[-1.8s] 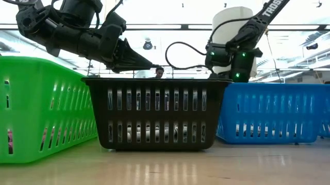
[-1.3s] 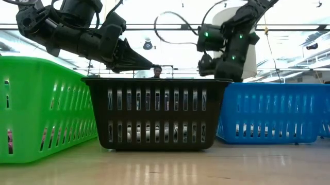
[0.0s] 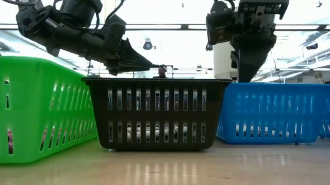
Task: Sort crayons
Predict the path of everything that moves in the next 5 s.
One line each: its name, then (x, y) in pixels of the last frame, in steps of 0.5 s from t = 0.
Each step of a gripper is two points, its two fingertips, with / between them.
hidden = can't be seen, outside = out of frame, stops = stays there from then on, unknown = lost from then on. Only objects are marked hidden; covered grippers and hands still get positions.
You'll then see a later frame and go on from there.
robot's left gripper: (150, 67)/(152, 64) (151, 65)/(153, 61) (151, 63)/(153, 60) (151, 66)/(153, 63) (150, 68)/(152, 66) (150, 73)/(153, 73) (150, 76)/(152, 75) stops
robot's right gripper: (245, 85)/(244, 86) (241, 89)/(240, 93) (218, 68)/(217, 70) (217, 93)/(217, 94) (218, 99)/(219, 99) (230, 109)/(231, 110) (257, 123)/(256, 123) (266, 118)/(264, 120) (265, 122)/(263, 122) (266, 120)/(264, 121) (261, 120)/(260, 122)

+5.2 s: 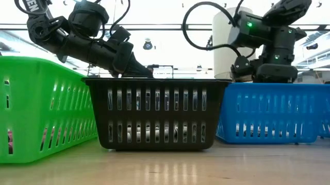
robot's left gripper: (150, 75)/(153, 74) (149, 77)/(152, 76) (153, 72)/(155, 71) (161, 70)/(163, 71) (162, 69)/(163, 71) (159, 73)/(159, 76) (160, 73)/(159, 75) (164, 77)/(163, 79) (159, 87)/(156, 88) (166, 76)/(164, 75) (169, 71)/(168, 70)
robot's right gripper: (265, 125)/(264, 126) (274, 124)/(271, 124) (270, 109)/(266, 110) (266, 116)/(266, 114) (264, 126)/(266, 125) (261, 123)/(261, 122) (251, 115)/(251, 115) (258, 111)/(258, 112) (272, 123)/(272, 123) (274, 126)/(273, 126) (265, 120)/(265, 120)

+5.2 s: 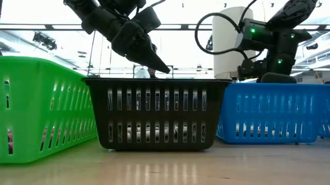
light pink crayon: hidden hidden hidden (228, 75) (251, 51) hidden hidden hidden hidden hidden hidden
robot's left gripper: (169, 71)/(168, 70) (171, 78)/(169, 77) (178, 80)/(178, 79) (180, 81)/(180, 80) (180, 80)/(177, 78) (173, 83)/(169, 83) (173, 81)/(169, 82) (179, 73)/(176, 74) (177, 77)/(175, 77) (173, 81)/(171, 83) (172, 82)/(170, 84)
robot's right gripper: (263, 120)/(263, 120) (254, 116)/(254, 116) (239, 97)/(239, 97) (236, 80)/(235, 80) (258, 58)/(256, 59) outside outside outside (273, 102)/(272, 105) (256, 116)/(256, 115) (264, 128)/(262, 125)

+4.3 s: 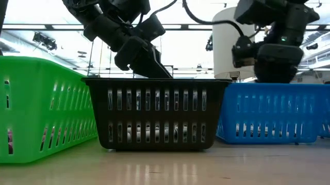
robot's left gripper: (173, 81)/(171, 82) (172, 82)/(170, 84) (172, 83)/(169, 85) (171, 80)/(169, 80) (172, 79)/(170, 80) (171, 80)/(169, 81) (169, 84)/(171, 81) (166, 106)/(171, 105) (170, 109)/(177, 108) (170, 122)/(177, 123) (161, 129)/(165, 132)
robot's right gripper: (262, 113)/(261, 114) (259, 126)/(258, 124) (270, 128)/(268, 125) (276, 123)/(275, 123) (273, 102)/(273, 102) outside outside outside (268, 59)/(267, 63) (254, 52)/(254, 55) (253, 51)/(252, 55)

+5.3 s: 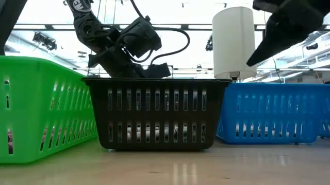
pink crayon: hidden hidden hidden hidden (186, 51) (194, 29) (198, 28) (203, 30) (212, 42) (246, 49) (308, 47)
robot's left gripper: (161, 131)/(162, 132) (159, 123)/(159, 123) (164, 117)/(165, 117) (182, 81)/(182, 81) (195, 45)/(196, 45) (205, 19)/(205, 18) (210, 14)/(210, 14) (209, 19)/(211, 18) (206, 30)/(211, 25) (204, 59)/(208, 58) (199, 60)/(201, 60)
robot's right gripper: (249, 64)/(249, 65) (239, 68)/(240, 68) (236, 77)/(236, 76) (220, 75)/(220, 76) (213, 65)/(213, 68) (197, 43)/(196, 49) (194, 32)/(193, 37) (194, 32)/(193, 33) (204, 46)/(204, 48) (234, 54)/(233, 57) (322, 63)/(318, 68)

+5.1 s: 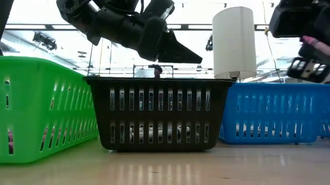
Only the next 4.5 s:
robot's left gripper: (199, 60)/(201, 60) (197, 63)/(197, 67) (193, 66)/(193, 71) (190, 67)/(192, 70) (187, 70)/(190, 72) (181, 89)/(182, 90) (172, 104)/(176, 102) (176, 117)/(182, 116) (177, 123)/(183, 122) (168, 126)/(173, 128)
robot's right gripper: outside outside outside (242, 75)/(241, 79) (220, 70)/(222, 70) (205, 94)/(206, 94) (202, 100)/(202, 100) (198, 92)/(199, 92) (199, 92)/(199, 92) (209, 103)/(207, 102)

